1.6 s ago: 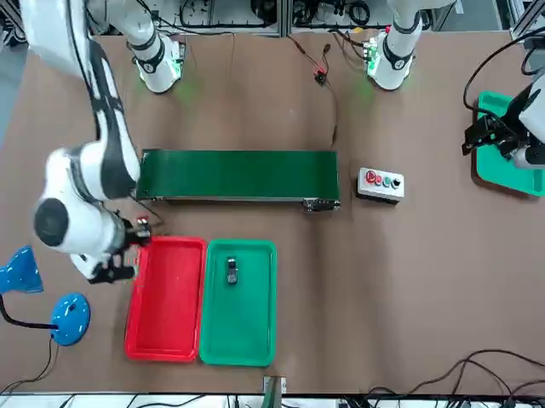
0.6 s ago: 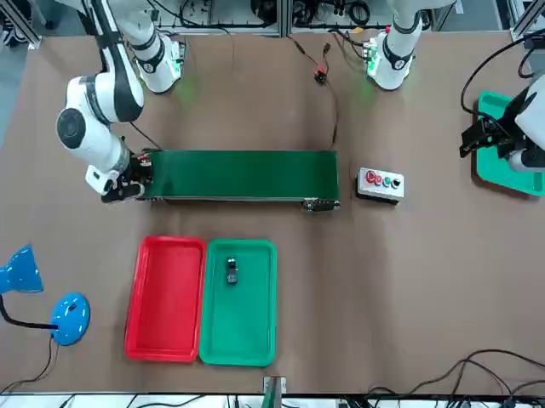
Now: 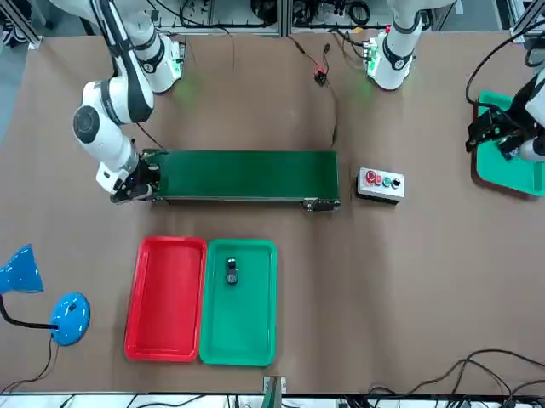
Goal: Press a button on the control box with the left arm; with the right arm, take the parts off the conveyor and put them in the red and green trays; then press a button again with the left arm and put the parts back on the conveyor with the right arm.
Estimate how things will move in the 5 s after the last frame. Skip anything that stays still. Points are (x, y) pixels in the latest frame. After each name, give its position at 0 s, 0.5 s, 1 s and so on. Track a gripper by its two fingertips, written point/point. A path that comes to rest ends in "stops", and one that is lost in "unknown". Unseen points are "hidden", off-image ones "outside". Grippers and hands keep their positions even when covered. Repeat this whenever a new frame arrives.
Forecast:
left gripper: (159, 180)/(147, 181) (163, 183)/(150, 183) (170, 190)/(156, 191) (194, 215)/(176, 219) (219, 241)/(196, 246) (233, 258)/(210, 262) (239, 265)/(217, 267) (240, 266)/(220, 269) (242, 268)/(223, 270) (242, 269)/(226, 271) (243, 271)/(229, 272)

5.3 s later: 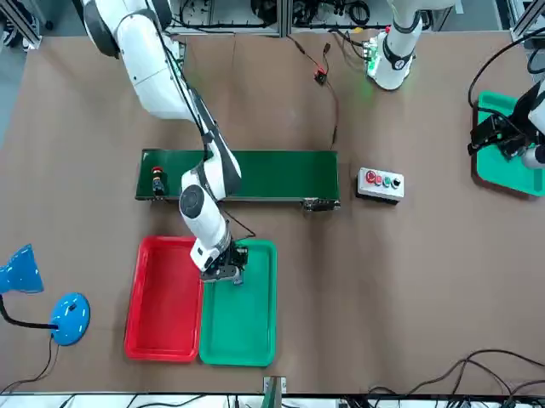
green-capped push button part: (237, 271) (238, 249) (247, 194) (270, 168) (261, 183) stops
left gripper: (243, 270)/(231, 271) (245, 248)/(232, 249) (254, 192)/(241, 194) (277, 167)/(264, 167) (267, 181)/(255, 182) (267, 182)/(254, 183) (269, 180)/(249, 181) (247, 183)/(222, 186) (188, 196)/(158, 199) (121, 184)/(85, 188) (76, 162)/(38, 164)

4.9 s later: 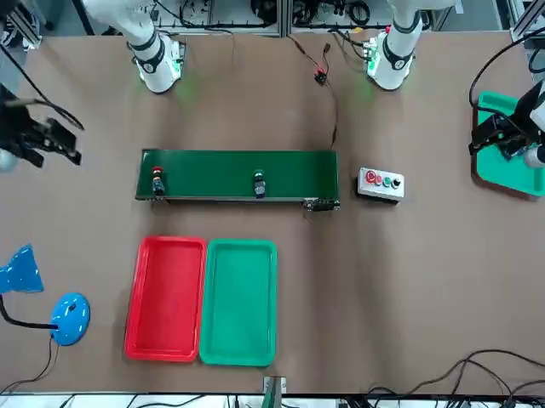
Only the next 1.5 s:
left gripper: (78, 163)/(40, 166) (68, 156)/(28, 157) stops

